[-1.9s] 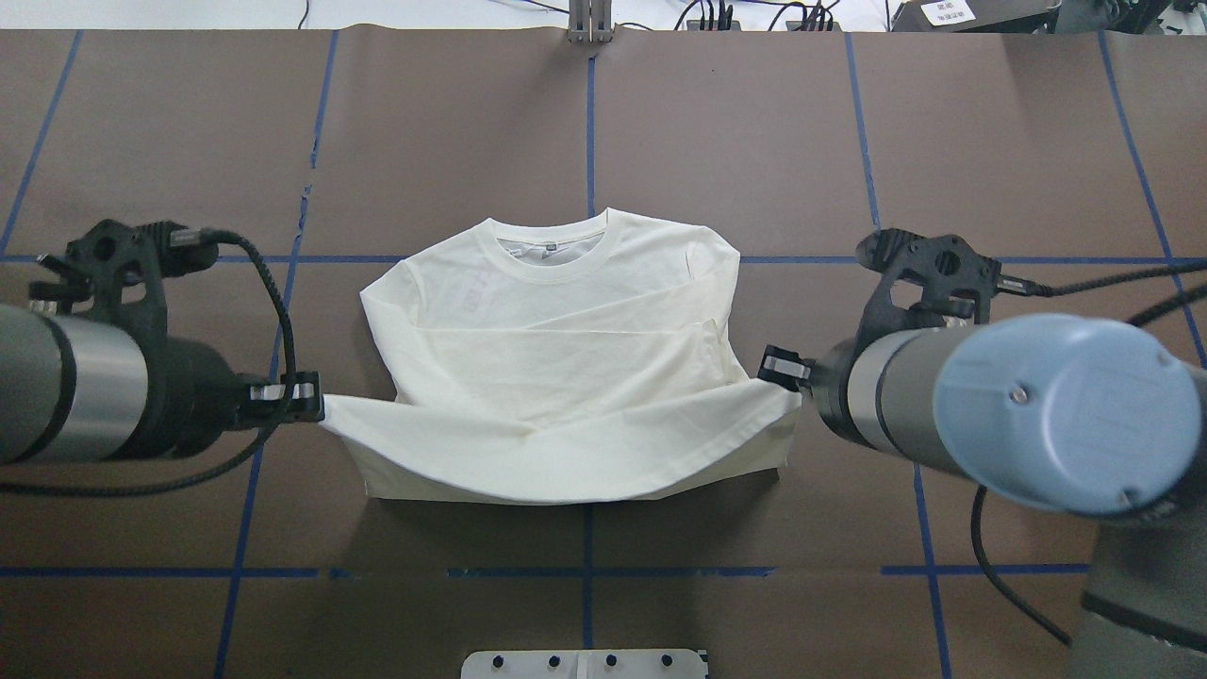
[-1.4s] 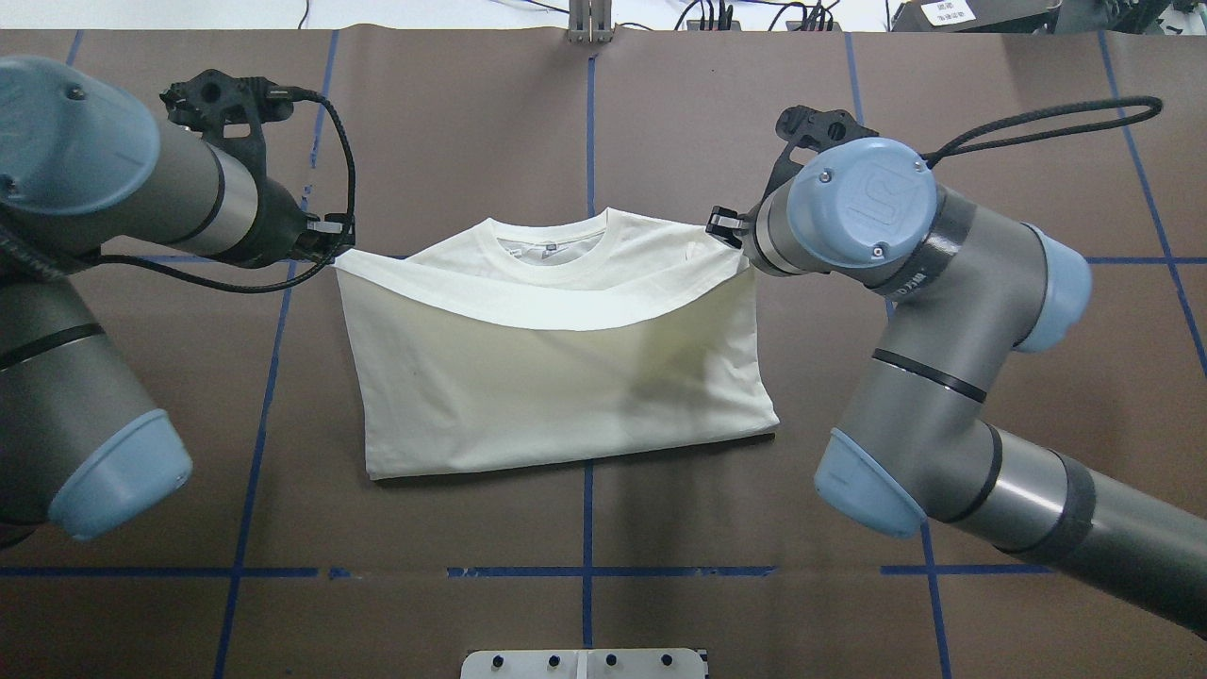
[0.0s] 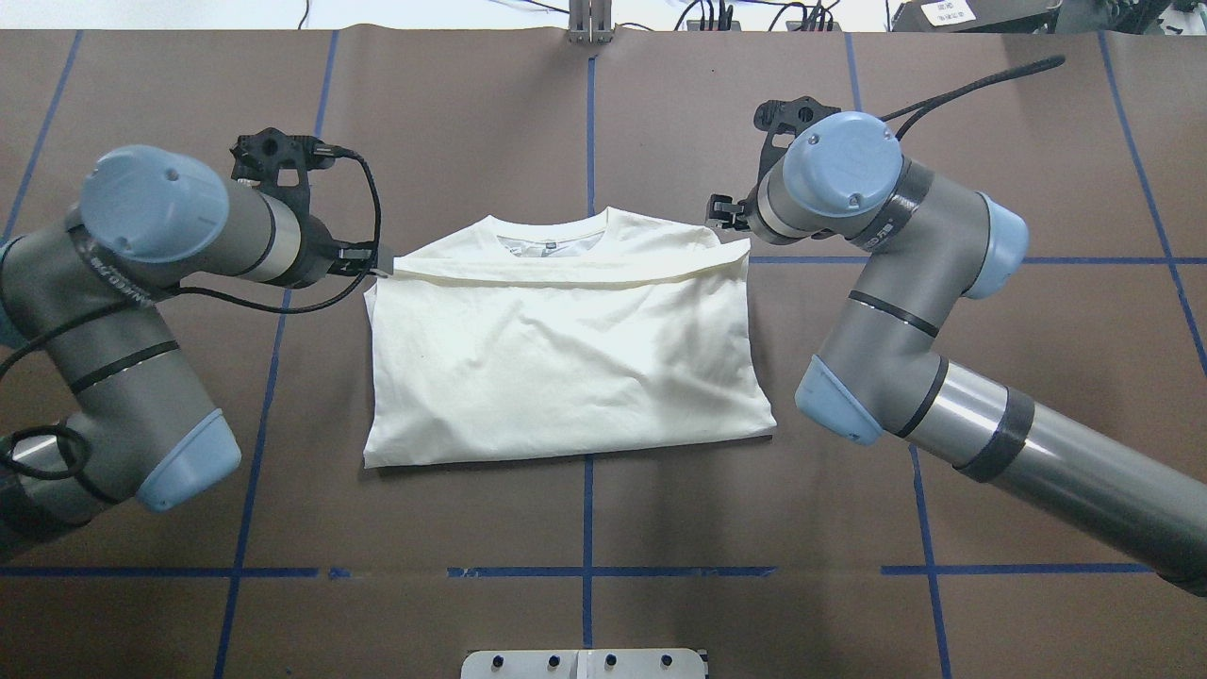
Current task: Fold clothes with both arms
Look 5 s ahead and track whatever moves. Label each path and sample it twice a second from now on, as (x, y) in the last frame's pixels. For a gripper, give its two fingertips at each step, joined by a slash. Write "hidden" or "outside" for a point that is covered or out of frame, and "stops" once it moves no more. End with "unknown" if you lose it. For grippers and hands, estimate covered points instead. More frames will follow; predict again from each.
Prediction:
white T-shirt: (564, 343) (564, 343) (564, 343) (564, 343) (564, 343) (549, 334) (518, 314) (508, 292) (498, 270) (494, 260) (494, 260)
robot's left gripper: (333, 270)/(383, 272) (312, 376)/(379, 376) (346, 439)/(394, 435) (363, 450)/(405, 446) (384, 451)/(389, 451) (350, 410)/(351, 410) (318, 253)/(319, 253) (371, 139)/(371, 139) (337, 108)/(370, 113) (288, 107)/(349, 121) (286, 110)/(348, 124)
robot's right gripper: (727, 228)/(780, 234) (729, 214)/(798, 218) (729, 213)/(799, 217) (730, 213)/(800, 217) (731, 214)/(801, 218) (733, 214)/(803, 219) (735, 214)/(804, 219) (741, 214)/(812, 220) (726, 230)/(796, 238) (640, 266)/(700, 283) (621, 300)/(660, 311)

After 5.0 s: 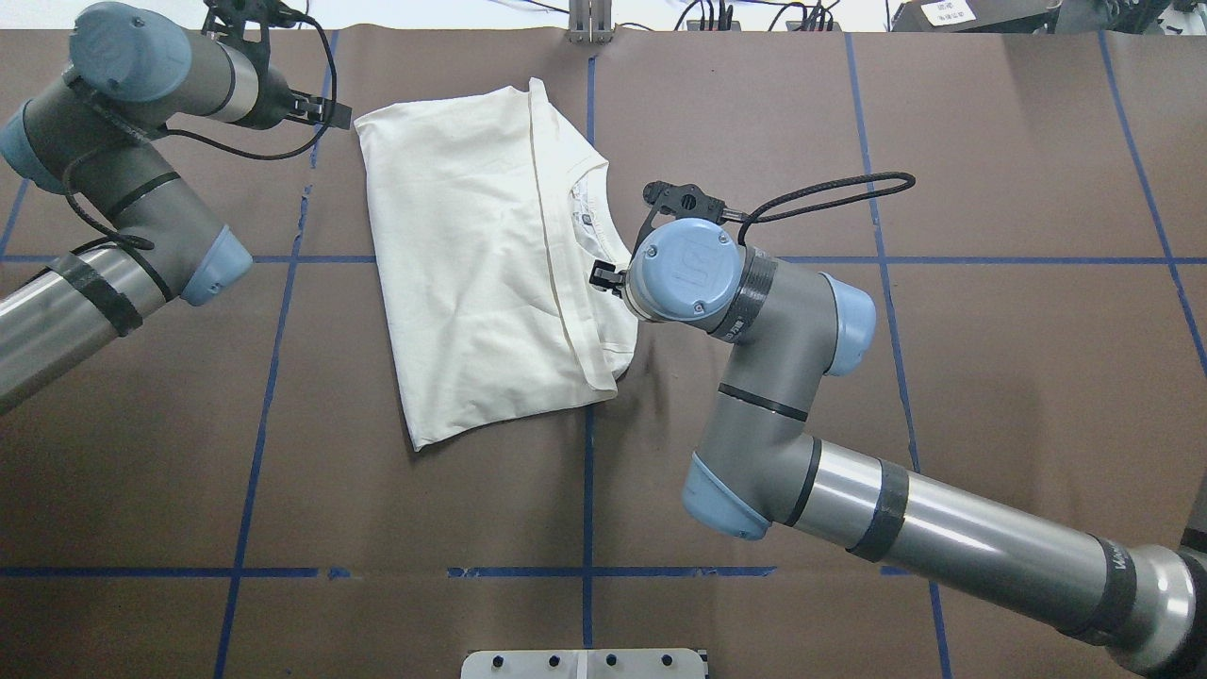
white T-shirt: (494, 260) (494, 260) (497, 260) (500, 259) (503, 258) (536, 284) (568, 314) stops
robot's right gripper: (622, 301)/(659, 312) (620, 315)/(656, 325) (615, 327)/(650, 336) (627, 332)/(635, 334) (645, 316)/(645, 316) (692, 369)/(692, 369) (695, 427)/(702, 428) (667, 441)/(719, 436) (639, 475)/(705, 448) (638, 482)/(688, 456) (654, 469)/(655, 468)

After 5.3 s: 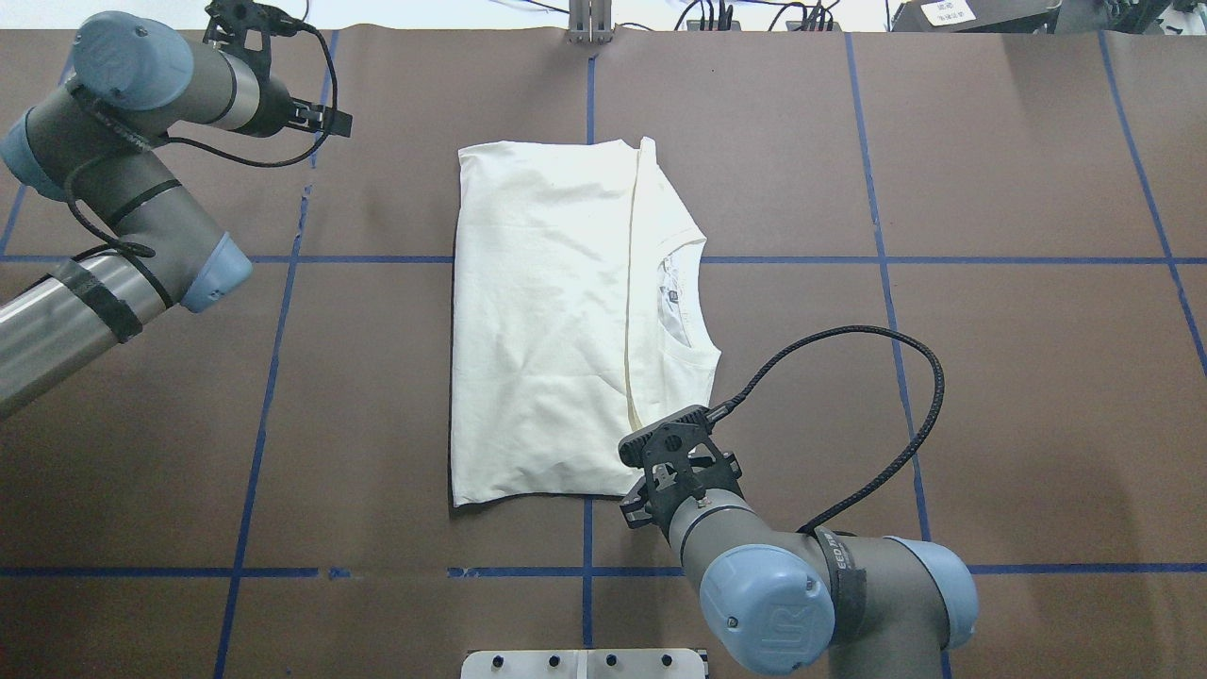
robot's left gripper: (286, 116)/(348, 130) (287, 117)/(348, 130) (288, 117)/(350, 131) (328, 152)/(388, 157) (385, 290)/(444, 280) (424, 438)/(479, 417) (457, 489)/(492, 467) (472, 500)/(508, 477) (473, 508)/(508, 485) (483, 516)/(508, 500) (495, 509)/(496, 508)
robot's right gripper: (661, 464)/(662, 463) (713, 474)/(714, 474) (703, 482)/(724, 479) (663, 436)/(735, 435) (661, 404)/(731, 416) (681, 372)/(748, 392) (688, 363)/(754, 385) stops

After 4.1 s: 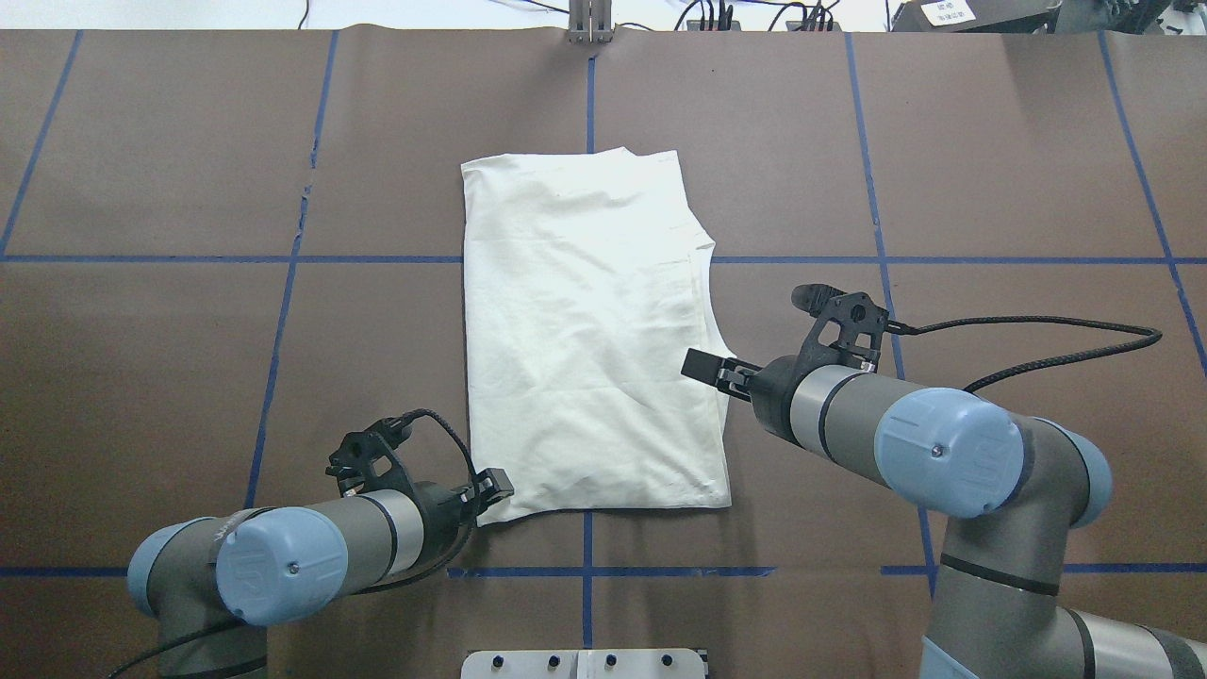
robot's left gripper: (474, 509)/(508, 487) (484, 516)/(508, 502) (496, 508)/(497, 507) (498, 506)/(500, 505) (499, 506)/(500, 505) (498, 506)/(499, 506) (497, 506)/(498, 506) (497, 506)/(498, 506) (499, 505)/(501, 505) (496, 507)/(498, 506) (466, 535)/(468, 534)
robot's right gripper: (691, 362)/(757, 385) (691, 362)/(757, 385) (696, 366)/(758, 392) (694, 371)/(745, 397) (698, 393)/(748, 416) (691, 410)/(739, 432) (690, 416)/(732, 434) (699, 427)/(716, 434) (706, 425)/(708, 425) (715, 426)/(717, 427) (731, 470)/(733, 471)

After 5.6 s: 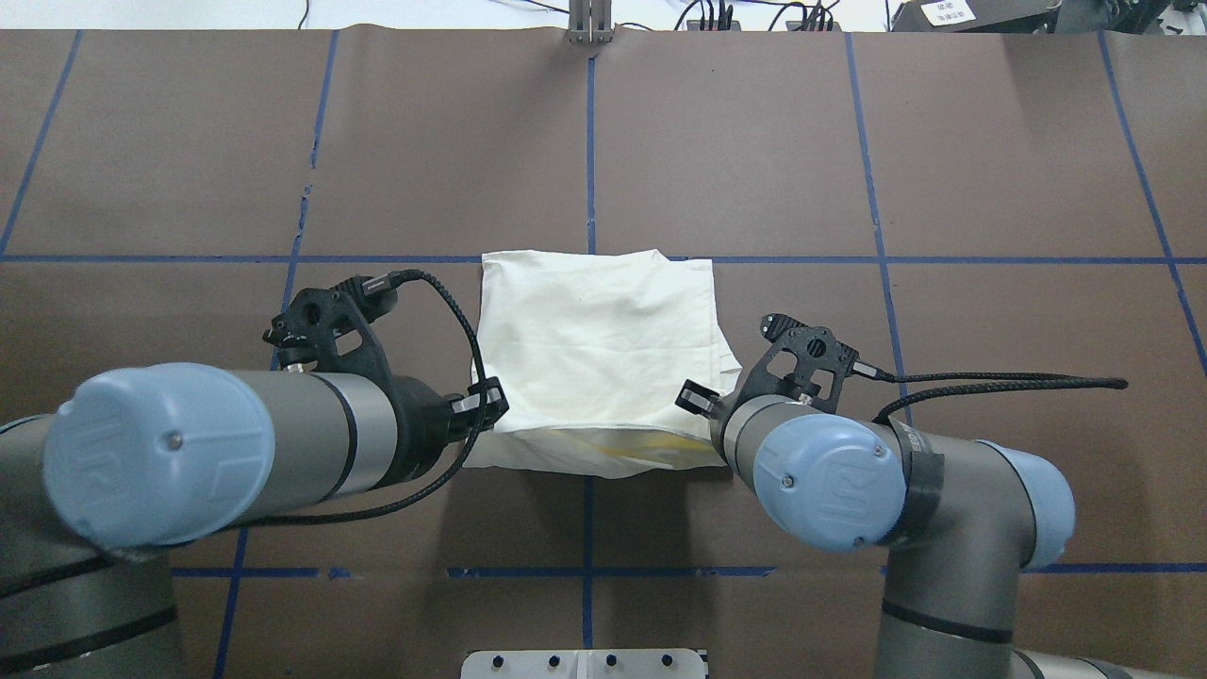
white T-shirt: (602, 364) (605, 351) (609, 338) stops
robot's left gripper: (482, 419)/(484, 419) (479, 307)/(480, 306) (492, 276)/(494, 275) (496, 274)/(498, 274) (493, 270)/(506, 267) (439, 230)/(499, 224) (414, 219)/(481, 215) stops
robot's right gripper: (719, 408)/(721, 409) (715, 345)/(716, 346) (707, 325)/(709, 326) (710, 321)/(711, 322) (702, 315)/(721, 322) (654, 294)/(722, 311) (616, 354)/(689, 361) (618, 382)/(688, 391) (611, 366)/(678, 379) (648, 312)/(714, 325) (677, 228)/(742, 237)

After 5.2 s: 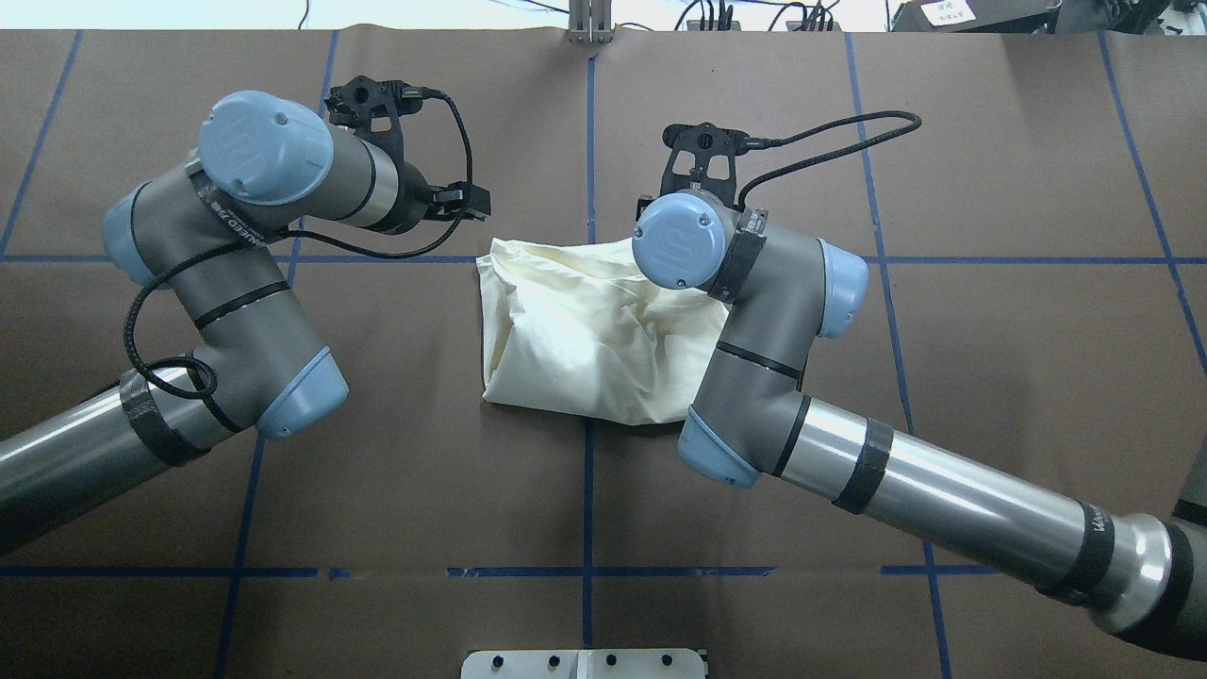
white T-shirt: (611, 330) (611, 330) (611, 330) (611, 330) (620, 323) (632, 312) stops
robot's left gripper: (412, 219)/(480, 215) (410, 221)/(477, 217) (410, 222)/(477, 218) (412, 228)/(479, 223) (411, 230)/(478, 225) (411, 230)/(478, 226) (434, 239)/(497, 238) (479, 311)/(529, 335) (504, 344)/(542, 383) (523, 336)/(558, 378) (544, 346)/(579, 390)
robot's right gripper: (671, 209)/(738, 217) (642, 233)/(707, 241) (664, 274)/(712, 278) (687, 280)/(698, 281) (714, 252)/(716, 252) (697, 226)/(719, 228) (688, 168)/(754, 166) (736, 143)/(804, 130) (748, 143)/(816, 130) (751, 145)/(820, 131) (758, 147)/(826, 134)

